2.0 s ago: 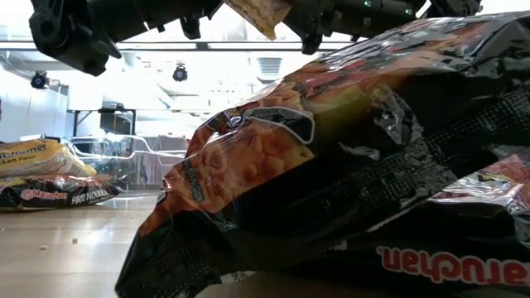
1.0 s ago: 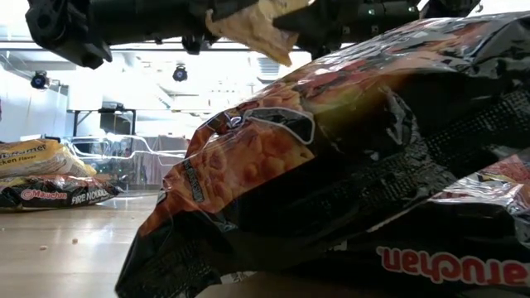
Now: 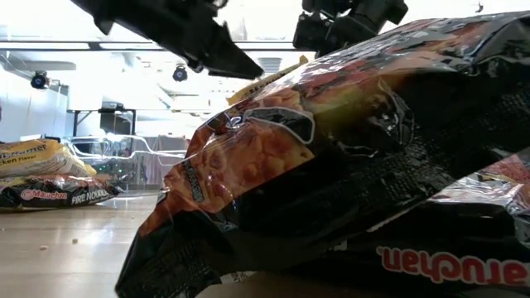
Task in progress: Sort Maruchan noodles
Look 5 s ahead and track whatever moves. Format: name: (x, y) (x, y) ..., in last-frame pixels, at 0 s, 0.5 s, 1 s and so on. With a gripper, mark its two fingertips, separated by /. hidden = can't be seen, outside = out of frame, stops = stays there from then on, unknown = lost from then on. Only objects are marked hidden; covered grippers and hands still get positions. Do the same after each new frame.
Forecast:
yellow Maruchan ramen packet: (272, 93) (267, 90) (263, 86) (256, 88) (247, 96) (227, 104) (186, 116) (157, 135) (160, 153) (161, 162) (158, 164)
robot's left gripper: (256, 80)/(261, 77) (259, 99)/(266, 94) (263, 105)/(267, 100) (264, 105)/(266, 102) (254, 112)/(257, 111) (225, 117)/(228, 117) (177, 114)/(180, 116) (151, 134)/(154, 137) (161, 156)/(163, 158) (158, 163)/(161, 165) (150, 162)/(154, 164)
robot's right gripper: (304, 120)/(302, 122) (291, 113)/(288, 115) (286, 108)/(283, 109) (292, 110)/(287, 111) (320, 99)/(313, 102) (323, 98)/(317, 101) (328, 105)/(321, 108) (341, 122)/(332, 123) stops

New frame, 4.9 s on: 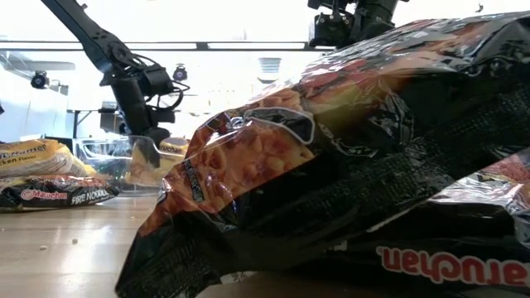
robot's left gripper: (152, 163)/(156, 165) (149, 152)/(153, 155) (160, 156)/(163, 156) (162, 157)/(165, 159) (156, 155)/(159, 160) (164, 141)/(169, 147) (204, 111)/(209, 106) (234, 101)/(237, 90) (240, 98)/(241, 83) (240, 91)/(241, 70) (235, 97)/(236, 74)
robot's right gripper: (340, 122)/(331, 123) (337, 121)/(329, 122) (337, 121)/(329, 122) (337, 121)/(329, 122) (337, 121)/(328, 122) (338, 121)/(329, 122) (360, 116)/(354, 123) (382, 132)/(370, 141) (390, 173)/(378, 170) (379, 184)/(369, 181) (338, 202)/(329, 196)

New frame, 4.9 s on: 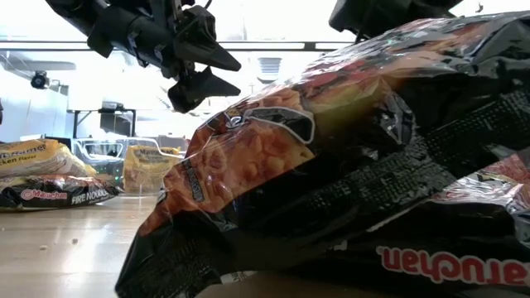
robot's left gripper: (238, 93)/(238, 71) (214, 132)/(220, 112) (211, 151)/(219, 131) (233, 166)/(242, 148) (240, 178)/(249, 159) (246, 171)/(256, 150) (254, 164)/(264, 141) (260, 163)/(271, 141) (275, 177)/(283, 160) (273, 168)/(277, 152) (296, 133)/(293, 120)
robot's right gripper: (352, 205)/(343, 198) (282, 163)/(279, 160) (324, 177)/(322, 175) (341, 209)/(339, 203) (348, 216)/(345, 209) (354, 221)/(350, 213) (351, 219)/(347, 210) (336, 213)/(333, 204) (338, 211)/(335, 201) (333, 136)/(329, 142) (332, 60)/(333, 81)

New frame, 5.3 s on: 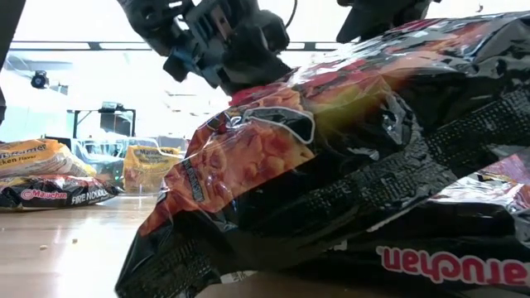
red Maruchan noodle packet: (286, 98) (303, 78) (313, 65) (312, 62) (309, 57) (304, 51) (298, 46) (269, 8) (258, 0) hidden hidden
robot's left gripper: (306, 100)/(300, 83) (316, 81)/(309, 64) (327, 63)/(320, 47) (327, 62)/(321, 46) (309, 45)/(303, 27) (250, 96)/(244, 81) (231, 63)/(226, 50) (221, 52)/(214, 38) (216, 15)/(212, 3) outside outside
robot's right gripper: (338, 62)/(340, 85) (340, 62)/(341, 85) (343, 59)/(343, 82) (344, 65)/(343, 78) (357, 76)/(356, 87) (358, 71)/(357, 79) (319, 41)/(318, 48) outside outside outside outside

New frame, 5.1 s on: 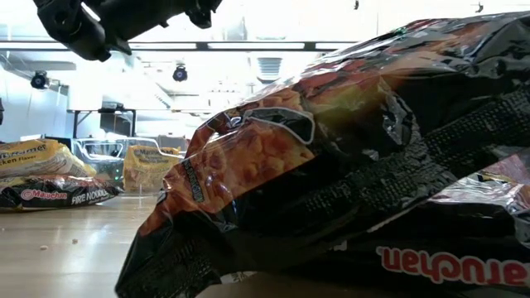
red Maruchan noodle packet: hidden hidden hidden hidden (283, 2) (311, 66) (323, 60) (336, 53) (345, 50) (357, 49) (397, 46)
robot's left gripper: outside outside outside outside (264, 8)/outside (295, 83)/(296, 73) (321, 78)/(321, 70) (324, 73)/(323, 64) (325, 69)/(325, 61) (326, 67)/(326, 57) (322, 73)/(322, 58)
robot's right gripper: outside outside outside outside outside/(326, 0) (336, 2)/(337, 21) (359, 25)/(359, 45) (354, 48)/(352, 66) (353, 52)/(349, 65) (362, 56)/(358, 64) (406, 54)/(401, 62)

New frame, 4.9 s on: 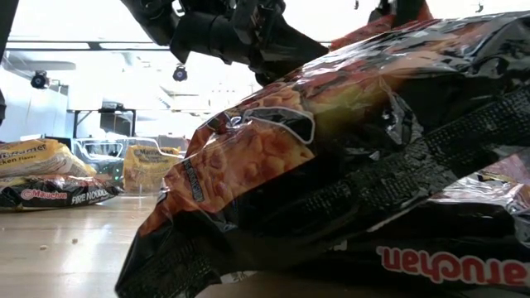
red Maruchan noodle packet: (385, 48) (443, 40) (489, 51) hidden (518, 145) (520, 150) hidden hidden hidden hidden hidden
robot's left gripper: (324, 68)/(324, 53) (317, 85)/(318, 70) (319, 80)/(320, 64) (320, 79)/(321, 63) (320, 77)/(321, 61) (320, 77)/(321, 61) (319, 79)/(320, 61) (295, 79)/(288, 46) (241, 41)/outside (240, 61)/(203, 2) (240, 89)/(200, 27)
robot's right gripper: (399, 56)/(394, 63) (444, 41)/(441, 49) (490, 60)/(484, 68) (507, 103)/(495, 110) (488, 135)/(474, 138) (502, 133)/(483, 138) (404, 95)/(401, 101) (359, 62)/(361, 90) (335, 23)/(341, 69) (344, 38)/(356, 86) (380, 77)/(393, 114)

